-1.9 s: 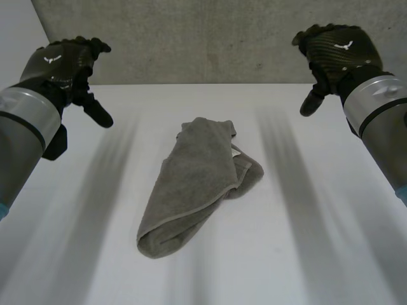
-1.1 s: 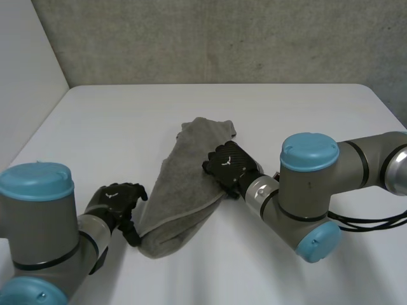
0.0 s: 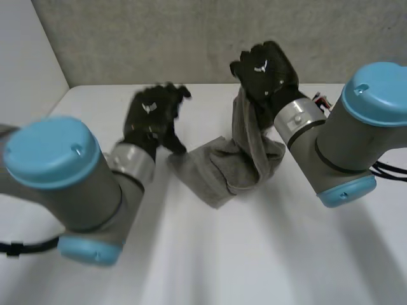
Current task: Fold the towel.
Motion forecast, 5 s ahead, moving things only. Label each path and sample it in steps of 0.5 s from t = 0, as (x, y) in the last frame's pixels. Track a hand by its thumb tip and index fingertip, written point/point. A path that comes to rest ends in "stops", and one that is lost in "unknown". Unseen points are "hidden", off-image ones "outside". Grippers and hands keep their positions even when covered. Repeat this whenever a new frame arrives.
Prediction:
gray towel: (237, 156) (248, 142) (243, 131) (238, 120) (219, 134) (208, 92) (198, 98) (195, 145) (198, 151) (200, 155) (199, 155)
left robot hand: (182, 152)/(189, 97) (240, 203)/(247, 149) (196, 158)/(204, 115) (152, 113)/(162, 80) (137, 105)/(145, 78) (129, 84)/(137, 59) (125, 120)/(138, 93) (114, 175)/(132, 141) (106, 192)/(126, 153) (99, 204)/(120, 166) (96, 206)/(114, 177)
right robot hand: (258, 111)/(233, 71) (291, 95)/(278, 54) (314, 86)/(298, 46) (337, 77)/(318, 38) (312, 95)/(294, 65) (296, 84)/(279, 51) (300, 124)/(279, 89) (312, 186)/(287, 150) (320, 190)/(297, 155) (325, 193)/(303, 158) (328, 191)/(306, 157)

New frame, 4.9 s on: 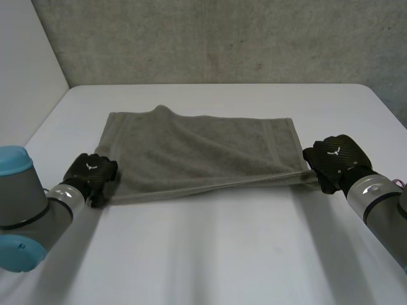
gray towel: (199, 155) (199, 155) (199, 155) (206, 145) (214, 150) (221, 118) (222, 64) (221, 111) (219, 159) (219, 187) (220, 187)
left robot hand: (97, 205)/(114, 177) (93, 210)/(111, 178) (96, 207)/(114, 181) (90, 178)/(103, 155) (89, 156)/(100, 135) (87, 93)/(97, 77) (81, 29)/(86, 19) (90, 81)/(98, 68) (98, 134)/(109, 117) (105, 170)/(119, 141) (108, 177)/(123, 130)
right robot hand: (328, 191)/(306, 157) (328, 191)/(307, 157) (328, 191)/(307, 157) (343, 160)/(324, 126) (355, 138)/(336, 111) (365, 82)/(349, 69) (370, 24)/(359, 18) (355, 77)/(341, 64) (341, 129)/(323, 109) (333, 161)/(313, 128) (338, 172)/(319, 129)

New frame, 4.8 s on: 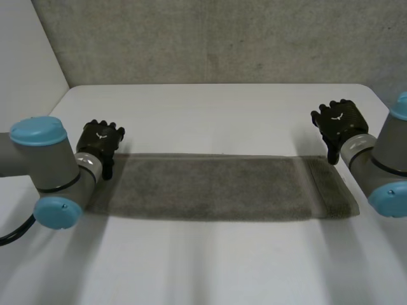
gray towel: (219, 187) (220, 186) (230, 187) (257, 192) (227, 196) (227, 196) (229, 196) (226, 197) (212, 200) (216, 205) (218, 208)
left robot hand: (107, 177)/(122, 132) (110, 177)/(125, 127) (111, 175)/(127, 120) (110, 169)/(127, 113) (127, 172)/(147, 115) (173, 192)/(197, 134) (179, 210)/(204, 152) (171, 195)/(193, 133) (153, 170)/(166, 102) (173, 208)/(189, 147) (185, 230)/(203, 174)
right robot hand: (333, 162)/(314, 115) (345, 186)/(327, 150) (359, 190)/(341, 162) (337, 147)/(314, 117) (210, 219)/(179, 184) (290, 216)/(263, 169) (305, 235)/(283, 197) (276, 234)/(253, 202) (200, 253)/(168, 224) (232, 239)/(205, 195) (251, 230)/(228, 179)

